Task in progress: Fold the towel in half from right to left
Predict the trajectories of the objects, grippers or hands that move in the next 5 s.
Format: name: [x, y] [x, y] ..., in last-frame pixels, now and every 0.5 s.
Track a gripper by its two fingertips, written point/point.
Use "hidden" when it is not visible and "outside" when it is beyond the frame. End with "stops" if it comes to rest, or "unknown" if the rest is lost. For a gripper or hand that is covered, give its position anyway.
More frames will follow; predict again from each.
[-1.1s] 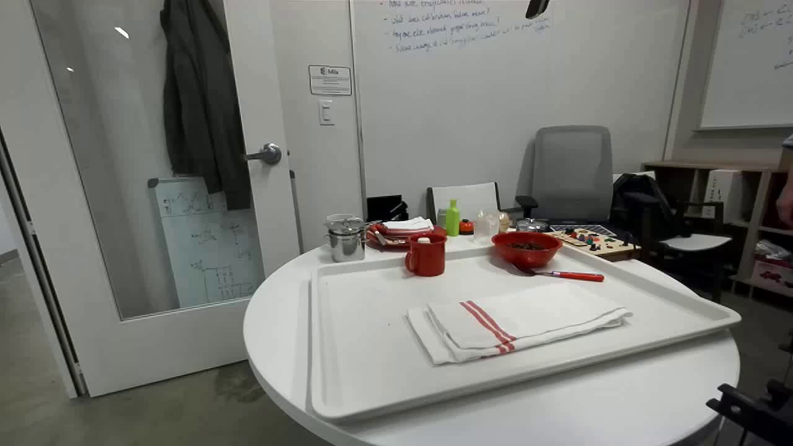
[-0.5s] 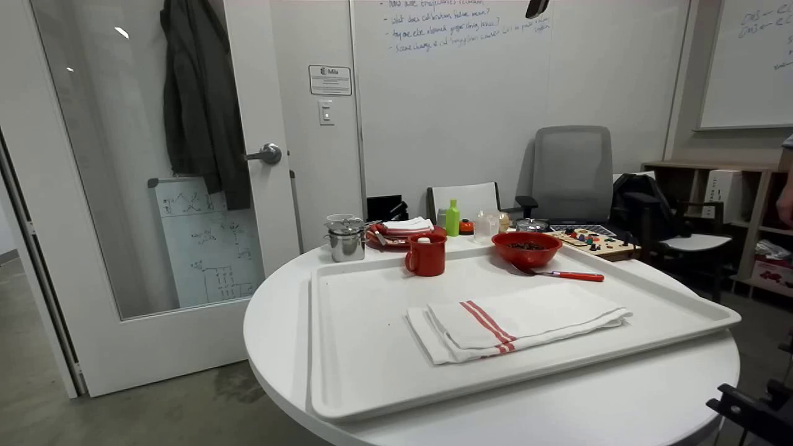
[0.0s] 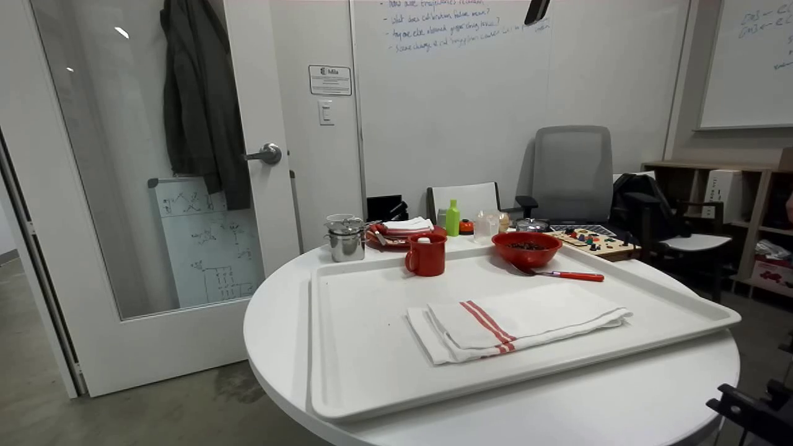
gripper: [528, 25]/outside [533, 87]/[476, 68] [551, 156]/[498, 144] [587, 211]/[534, 206] [620, 256]/[564, 255] [619, 260]/[564, 260] [616, 268]/[561, 269] [626, 277]/[572, 283] [630, 292]/[578, 298] [627, 300]/[579, 305] [605, 303]/[581, 305]

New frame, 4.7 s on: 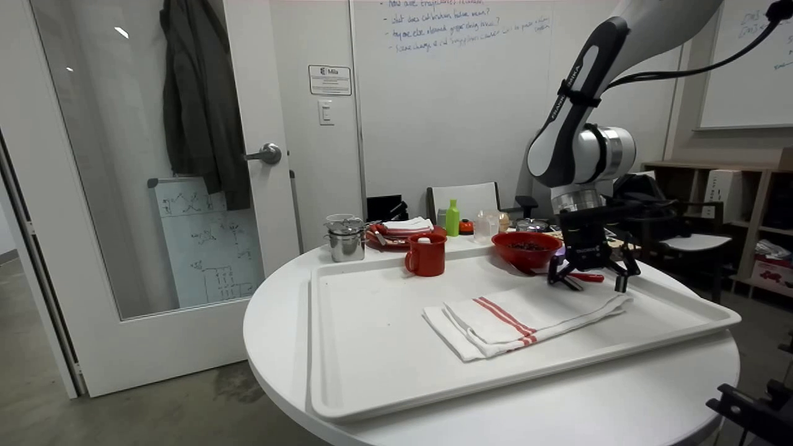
white towel with red stripes: [524, 318] [521, 319] [517, 319] [513, 315] [508, 312] [503, 307] [493, 306] [484, 312] [482, 320] stops
gripper: [620, 301]/[578, 305] [600, 304]/[584, 305] [589, 292]/[586, 292] [569, 269]/[566, 269] [551, 256]/[546, 256] [525, 250]/[520, 250] [494, 241]/[489, 240] [466, 258]/[461, 257] [451, 289]/[446, 289] [452, 302]/[445, 302] [467, 301]/[430, 299]

